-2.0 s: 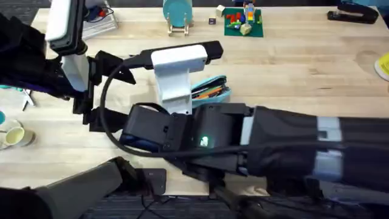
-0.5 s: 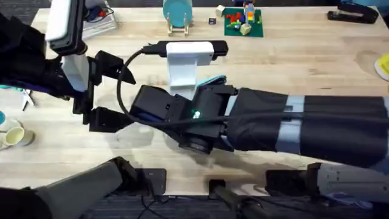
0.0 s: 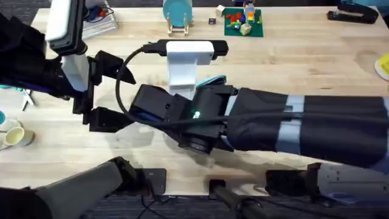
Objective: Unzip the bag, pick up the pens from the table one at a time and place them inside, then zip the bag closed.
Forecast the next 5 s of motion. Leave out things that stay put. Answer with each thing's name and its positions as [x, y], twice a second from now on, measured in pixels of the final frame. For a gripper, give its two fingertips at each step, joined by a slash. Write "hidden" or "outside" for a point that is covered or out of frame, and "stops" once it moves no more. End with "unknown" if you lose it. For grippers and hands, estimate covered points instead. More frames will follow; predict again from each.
robot's left gripper: [136, 84]/[137, 116] [136, 84]/[137, 116] [137, 82]/[139, 114] [139, 79]/[142, 111] [150, 88]/[152, 120] [156, 88]/[161, 118] [167, 84]/[172, 112] [173, 94]/[175, 112] [173, 101]/[173, 101] stops
robot's right gripper: [173, 108]/[180, 107] [176, 107]/[176, 107] [175, 96]/[175, 96] [177, 96]/[177, 96] [178, 94]/[178, 94] [178, 94]/[178, 94] [180, 92]/[180, 92] [179, 92]/[179, 92] [180, 92]/[180, 92] [191, 88]/[191, 88] [215, 79]/[215, 79]

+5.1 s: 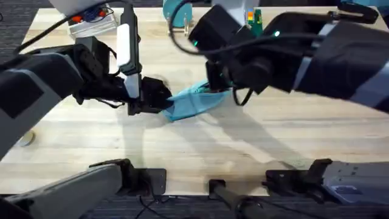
robot's left gripper: [173, 100]/[173, 100] [173, 100]/[173, 100] [173, 100]/[173, 100] [171, 86]/[175, 113] [170, 86]/[174, 113] [158, 65]/[165, 94] stops
robot's right gripper: [221, 74]/[221, 74] [242, 62]/[242, 62] [237, 50]/[270, 42] [241, 56]/[280, 46] [241, 56]/[280, 46] [234, 66]/[269, 50] [234, 72]/[269, 56] [234, 73]/[268, 57] [215, 80]/[241, 64] [209, 86]/[225, 79] [204, 87]/[218, 80]

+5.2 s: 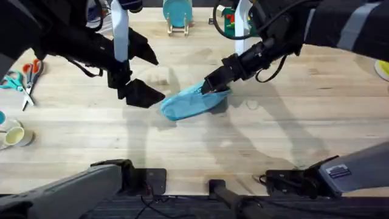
robot's left gripper: [158, 65]/[165, 94] [158, 65]/[165, 94] [158, 65]/[165, 94] [158, 64]/[165, 94] [158, 65]/[165, 94] [158, 65]/[165, 94] [158, 65]/[164, 94] [144, 59]/[152, 89] [124, 46]/[136, 79] stops
robot's right gripper: [203, 90]/[217, 85] [196, 98]/[209, 91] [189, 101]/[201, 94] [187, 99]/[197, 93] [186, 96]/[193, 89] [194, 91]/[205, 75] [214, 79]/[234, 63] [218, 77]/[241, 62] [226, 73]/[253, 60] [199, 75]/[225, 58] [177, 86]/[201, 65]

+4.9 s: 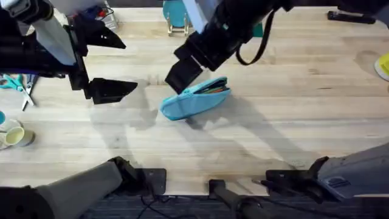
robot's right gripper: [179, 85]/[204, 64] [175, 86]/[199, 66] [170, 90]/[193, 74] [176, 91]/[199, 78] [181, 90]/[198, 82] [179, 94]/[193, 86] [186, 91]/[186, 90] [186, 90]/[186, 90] [186, 90]/[186, 90] [175, 74]/[176, 73] [166, 86]/[194, 72]

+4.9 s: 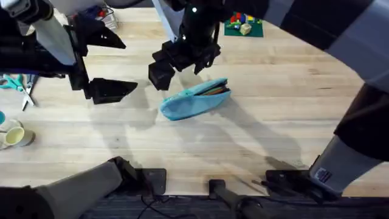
robot's left gripper: [126, 48]/[137, 81] [126, 48]/[137, 81] [126, 48]/[137, 81] [126, 48]/[137, 81] [126, 48]/[137, 81] [126, 48]/[137, 81] [125, 47]/[136, 80] [127, 47]/[138, 80] [142, 67]/[150, 99] [165, 81]/[169, 113] [176, 84]/[179, 113]
robot's right gripper: [166, 86]/[194, 72] [167, 85]/[194, 72] [173, 87]/[201, 76] [179, 96]/[205, 87] [193, 96]/[194, 96] [194, 94]/[194, 94] [191, 83]/[191, 83] [190, 82]/[190, 82] [191, 81]/[191, 81] stops

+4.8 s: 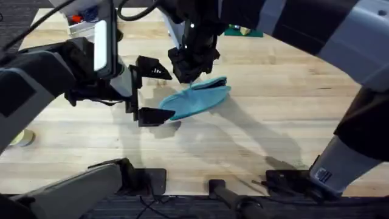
robot's left gripper: [172, 80]/[175, 110] [177, 89]/[179, 114] [176, 98]/[176, 98] [176, 97]/[176, 98] [176, 97]/[176, 97] [178, 97]/[178, 97] [178, 97]/[178, 97] [177, 98]/[177, 98] [177, 98]/[177, 98] [177, 97]/[177, 98] [175, 85]/[179, 112]
robot's right gripper: [189, 79]/[189, 79] [190, 77]/[190, 77] [191, 76]/[191, 76] [197, 76]/[198, 76] [218, 67]/[218, 67] [231, 62]/[231, 62] [231, 76]/[231, 76] [231, 69]/[259, 62] [242, 43]/[276, 27] [263, 71]/[292, 43] [264, 93]/[286, 60]

